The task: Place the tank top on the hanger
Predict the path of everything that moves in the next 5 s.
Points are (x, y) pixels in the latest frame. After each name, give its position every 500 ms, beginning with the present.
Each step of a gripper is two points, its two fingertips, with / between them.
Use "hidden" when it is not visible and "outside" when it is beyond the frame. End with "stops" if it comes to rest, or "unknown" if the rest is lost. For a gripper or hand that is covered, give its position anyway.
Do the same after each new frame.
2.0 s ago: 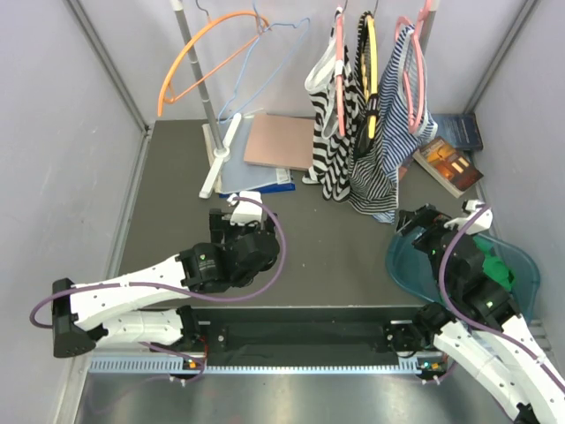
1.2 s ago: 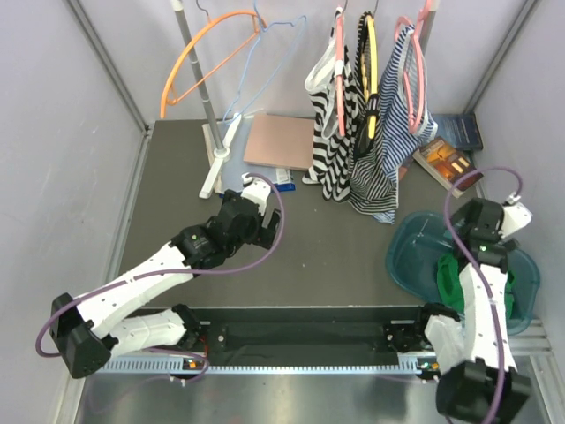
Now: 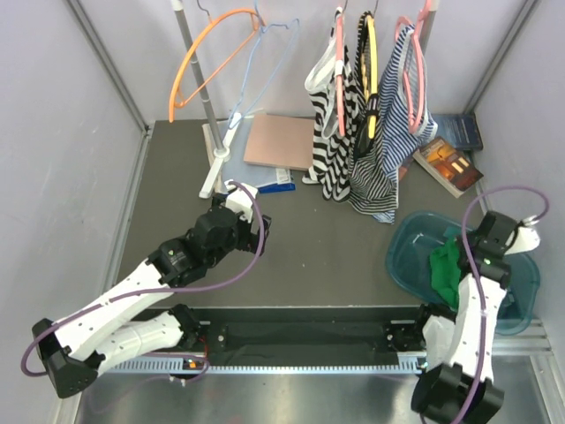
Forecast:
green tank top: (459, 269) (449, 204) (420, 217) (394, 224) (325, 235) (249, 211) (248, 227) (248, 226) (247, 226) (251, 226) (253, 227)
robot's left gripper: (237, 217)/(267, 231) (227, 215)/(259, 227) (220, 212)/(253, 222) (221, 213)/(254, 223) (192, 208)/(227, 208) (161, 209)/(197, 200) (190, 220)/(223, 213) (203, 245)/(233, 236) (201, 252)/(230, 242) (214, 252)/(236, 244) (222, 259)/(241, 253)
robot's right gripper: (466, 240)/(466, 240) (490, 169)/(490, 169) (450, 156)/(450, 156) (394, 166)/(394, 166) (284, 191)/(284, 191) (244, 168)/(254, 163) (267, 227)/(292, 217) (278, 254)/(293, 247) (276, 255)/(281, 252) (296, 242)/(296, 242) (296, 243)/(296, 243)

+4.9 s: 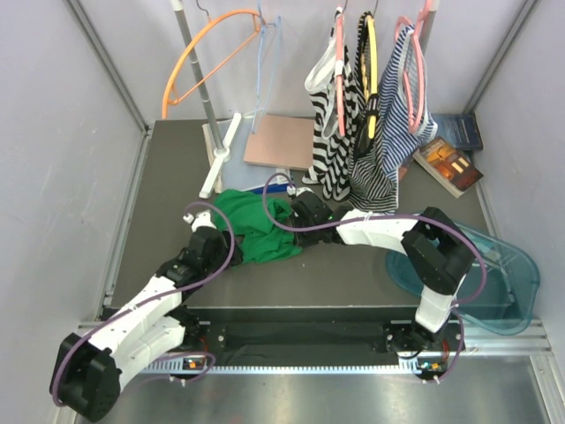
green tank top: (252, 227) (253, 228) (246, 192) (245, 196) (263, 241) stops
robot's left gripper: (222, 259)/(241, 252) (240, 257)/(240, 257) (213, 164)/(213, 164) (187, 155)/(187, 155) (204, 237)/(233, 233) (199, 203)/(233, 205) (191, 214)/(224, 215) stops
robot's right gripper: (296, 243)/(296, 243) (297, 243)/(297, 243) (275, 166)/(275, 166) (283, 153)/(283, 153) (306, 245)/(324, 239) (284, 230)/(312, 214) (224, 128)/(258, 116) (232, 101)/(263, 96) (240, 100)/(268, 97) (257, 107)/(284, 105) (269, 104)/(284, 102)

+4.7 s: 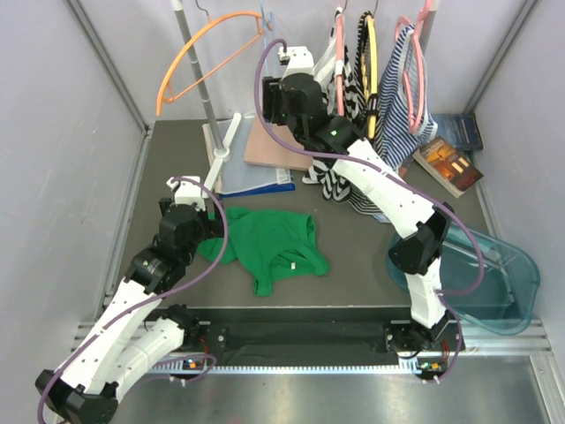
light blue wire hanger: (268, 60) (266, 59) (265, 56) (278, 50) (276, 74) (292, 119) (302, 152) (303, 169) (307, 179) (310, 187) (312, 200)
orange plastic hanger: (206, 55) (201, 60) (203, 65) (213, 62) stops
robot's left gripper: (187, 214)/(221, 214) (187, 214)/(220, 214) (186, 214)/(220, 213) (186, 214)/(220, 213) (193, 217)/(226, 218) (215, 239)/(241, 235) (230, 248)/(248, 243) (242, 233)/(242, 233) (235, 205)/(235, 205) (223, 194)/(250, 187) (222, 242)/(243, 237)
robot's right gripper: (265, 103)/(286, 101) (272, 105)/(278, 104) (277, 102)/(277, 102) (290, 87)/(290, 87) (296, 127)/(296, 127) (321, 162)/(321, 162) (327, 200)/(327, 200) (332, 208)/(332, 208) (335, 220)/(335, 220) (341, 222)/(341, 222) (337, 233)/(337, 233)

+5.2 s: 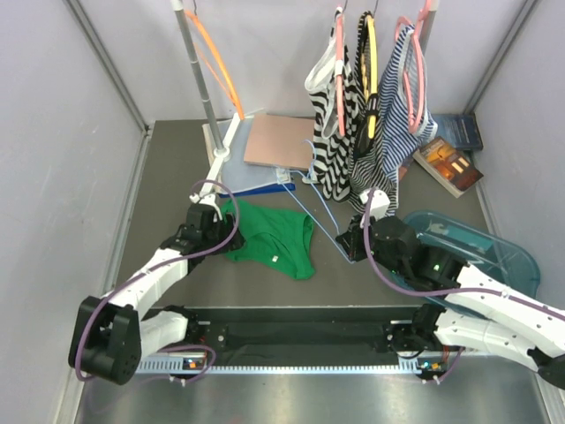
light blue wire hanger: (317, 207) (320, 212) (315, 221) (302, 234) (297, 236) (298, 239) (303, 244) (299, 247) (286, 241) (278, 241) (275, 241)
robot's left gripper: (225, 244)/(244, 240) (231, 242)/(240, 240) (237, 241)/(237, 241) (223, 242)/(235, 239) (224, 249)/(241, 244) (238, 244)/(238, 244) (233, 233)/(233, 233) (229, 224)/(229, 224) (234, 219)/(234, 219) (237, 212)/(237, 212) (221, 216)/(235, 214)
robot's right gripper: (338, 236)/(338, 236) (346, 242)/(346, 242) (346, 254)/(346, 254) (339, 264)/(339, 264) (335, 264)/(335, 264) (337, 266)/(337, 266) (343, 271)/(343, 271) (340, 274)/(340, 274) (323, 269)/(323, 269) (315, 269)/(315, 269) (314, 269)/(314, 269)

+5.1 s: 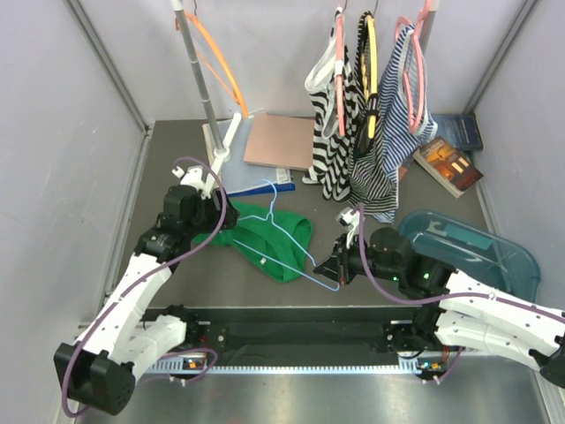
light blue wire hanger: (275, 241) (273, 241) (269, 236) (264, 236) (262, 236) (263, 234) (264, 232) (261, 238) (261, 239) (259, 239) (256, 235)
robot's left gripper: (215, 216)/(238, 213) (216, 204)/(237, 205) (218, 206)/(241, 212) (234, 195)/(253, 201) (263, 203)/(280, 211) (267, 201)/(271, 203) (271, 199)/(274, 201) (266, 208)/(269, 211) (266, 208)/(269, 211) (263, 208)/(267, 211) (260, 206)/(263, 209)
robot's right gripper: (314, 269)/(314, 269) (312, 268)/(312, 268) (308, 264)/(308, 264) (302, 264)/(302, 264) (300, 263)/(300, 263) (300, 263)/(300, 263) (292, 260)/(310, 246) (309, 240)/(328, 234) (276, 272)/(289, 267) (258, 268)/(271, 263) (272, 266)/(272, 266)

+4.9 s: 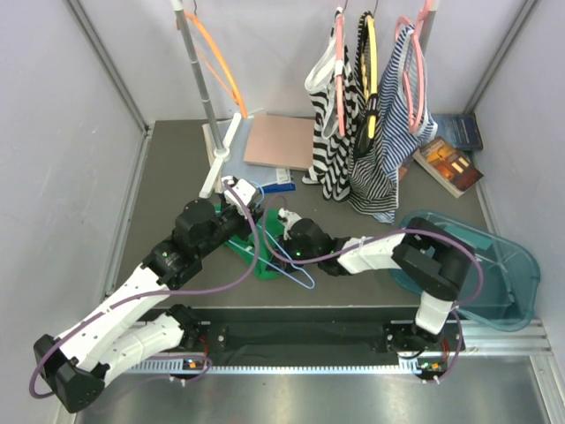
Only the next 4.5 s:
light blue wire hanger: (258, 236) (243, 230) (242, 227) (237, 228) (236, 227) (236, 226) (237, 226) (250, 231) (255, 235) (254, 237)
robot's left gripper: (261, 206)/(264, 209) (248, 200)/(252, 203) (244, 199)/(248, 202) (242, 200)/(246, 202) (243, 200)/(247, 202) (239, 199)/(243, 201) (239, 197)/(243, 200) (252, 202)/(256, 205) (259, 207)/(263, 210) (260, 208)/(263, 211)
robot's right gripper: (268, 267)/(268, 267) (299, 265)/(299, 265) (319, 270)/(319, 270) (329, 273)/(329, 273) (301, 246)/(301, 246) (271, 251)/(271, 251) (270, 255)/(291, 241) (298, 249)/(316, 232) (299, 262)/(310, 249) (290, 263)/(290, 263)

